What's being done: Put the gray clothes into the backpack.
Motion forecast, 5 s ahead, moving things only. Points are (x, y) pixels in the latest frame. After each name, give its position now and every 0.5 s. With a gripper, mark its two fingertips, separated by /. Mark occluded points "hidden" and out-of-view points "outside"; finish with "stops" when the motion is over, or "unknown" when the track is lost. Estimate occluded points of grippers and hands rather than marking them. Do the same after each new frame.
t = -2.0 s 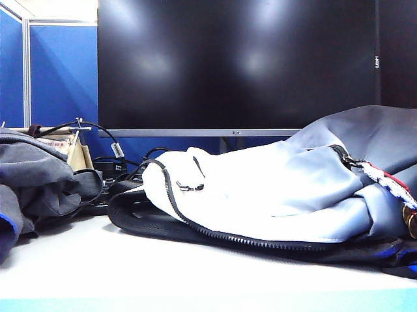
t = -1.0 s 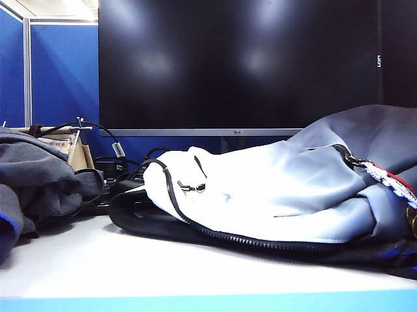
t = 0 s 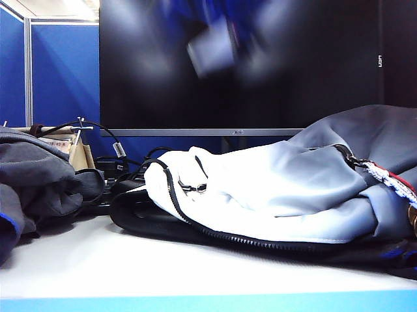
white and gray backpack: (285, 190) (285, 190) (286, 182) (289, 174) (289, 172) (289, 172) (291, 168) (294, 163) (296, 159) (297, 153) (305, 138)
gray clothes: (38, 185) (38, 185) (38, 185) (38, 185) (38, 185) (39, 182) (63, 148) (143, 106) (206, 125) (227, 136) (272, 115)
left gripper: outside outside outside outside outside outside (65, 75)/(64, 83) (180, 44)/(178, 52) (267, 75)/(264, 83) (282, 102)/(280, 110) (325, 93)/(323, 101)
right gripper: (163, 65)/(201, 77) (177, 150)/(224, 150) (217, 94)/(232, 96) (266, 54)/(271, 56) (274, 46)/(279, 48) (268, 43)/(273, 46) (279, 32)/(283, 34) (275, 21)/(280, 23) (272, 12)/(276, 15) outside outside

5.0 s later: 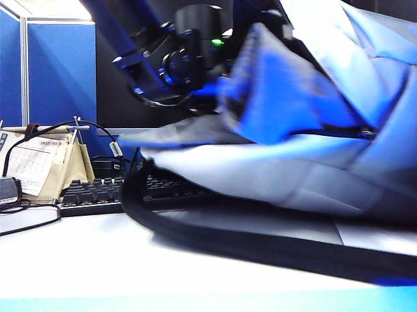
white and gray backpack: (305, 138) (302, 147) (297, 157) (293, 166) (287, 181) (284, 189) stops
gray clothes: (274, 114) (286, 133) (281, 143) (276, 160) (268, 193) (268, 207) stops
left gripper: (327, 92)/(325, 100) (326, 97)/(323, 106) (269, 70)/(255, 111) (207, 40)/(195, 73) (156, 0)/(152, 12) outside outside outside outside outside outside
right gripper: outside outside (280, 11)/(285, 14) (266, 34)/(271, 37) (206, 90)/(213, 93) (175, 107)/(220, 116) outside outside outside outside outside

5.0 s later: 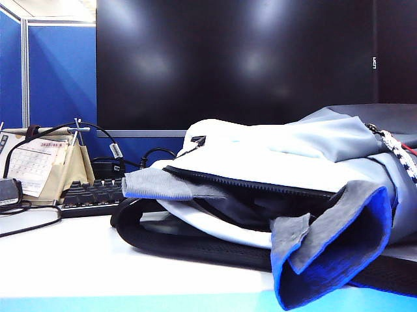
white and gray backpack: (283, 189) (283, 189) (283, 189) (283, 189) (283, 189) (283, 189) (283, 189) (286, 190) (288, 190) (289, 190) (291, 191)
gray clothes: (267, 208) (267, 208) (267, 208) (267, 208) (267, 208) (267, 208) (267, 208) (271, 209) (274, 209) (276, 210) (278, 210)

